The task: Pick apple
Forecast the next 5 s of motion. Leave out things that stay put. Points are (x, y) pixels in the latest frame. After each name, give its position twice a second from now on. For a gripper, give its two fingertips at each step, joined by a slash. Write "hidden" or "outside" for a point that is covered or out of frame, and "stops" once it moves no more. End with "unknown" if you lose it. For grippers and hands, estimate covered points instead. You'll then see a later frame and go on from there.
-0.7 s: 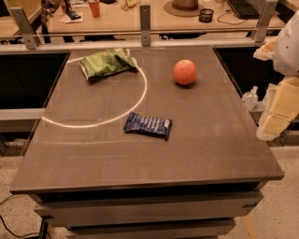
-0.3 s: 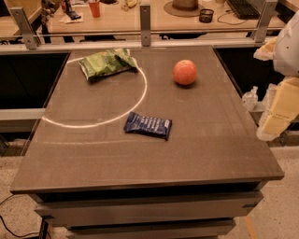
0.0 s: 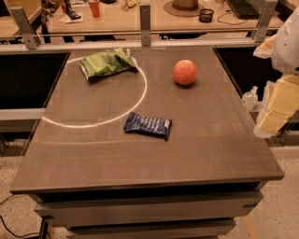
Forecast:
robot gripper with yellow fingers: (260, 133)/(255, 53) (248, 127)/(255, 53) (239, 121)/(254, 56) (232, 112)/(248, 53) (229, 105)/(248, 51) (226, 100)/(247, 51) (215, 94)/(240, 50) (206, 90)/(227, 50) (198, 87)/(214, 49) (191, 86)/(203, 49) (184, 86)/(193, 50)

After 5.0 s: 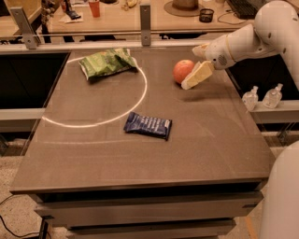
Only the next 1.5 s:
robot gripper with yellow fingers: (184, 86)/(193, 50) (183, 88)/(192, 53) (180, 89)/(188, 58) (178, 86)/(187, 61)

